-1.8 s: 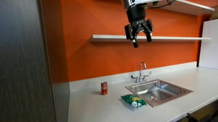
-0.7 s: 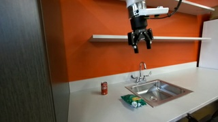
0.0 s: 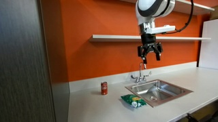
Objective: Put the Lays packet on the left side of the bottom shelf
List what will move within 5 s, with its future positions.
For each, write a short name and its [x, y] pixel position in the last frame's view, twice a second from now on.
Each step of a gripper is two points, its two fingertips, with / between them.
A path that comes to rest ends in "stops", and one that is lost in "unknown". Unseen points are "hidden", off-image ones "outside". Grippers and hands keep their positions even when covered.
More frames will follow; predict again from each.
gripper: [158, 60]/[146, 63] [155, 69]/[144, 72] [150, 77]/[139, 80] [146, 84]/[136, 88] [144, 88]/[135, 92] [142, 88]/[133, 92] [141, 91]/[132, 95] [140, 94]/[131, 98] [137, 97]/[132, 99] [134, 97]/[133, 97] [134, 95]/[133, 95]

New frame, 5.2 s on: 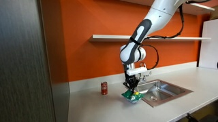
green Lays chip packet: [133, 96] [132, 87] [131, 77] [131, 63] [131, 46] [129, 38] [128, 29] [125, 24] [122, 27] [119, 29] [119, 30]
gripper: [133, 93]/[133, 93] [132, 86]/[132, 86] [131, 76]/[131, 76] [132, 62]/[132, 62] [131, 44]/[131, 44] [129, 26]/[129, 26] [130, 19]/[129, 19] [126, 21]/[126, 21] [122, 25]/[121, 25] [119, 27]/[119, 27] [119, 29]/[119, 29]

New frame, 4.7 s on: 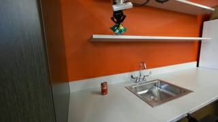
gripper: [119, 28]/[119, 28] [119, 30]/[119, 30] [121, 30]/[118, 31] [123, 29]/[115, 31] [124, 27]/[115, 29] [123, 25]/[114, 27] [125, 22]/[115, 25] [130, 22]/[118, 25] [139, 27]/[126, 31] [149, 36]/[137, 42] [152, 46]/[141, 52]

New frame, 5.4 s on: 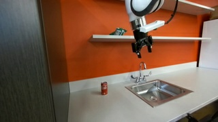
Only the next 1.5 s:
gripper: [149, 52]/[140, 57] [151, 57]/[142, 62] [158, 60]/[148, 64] [162, 61]/[152, 65]

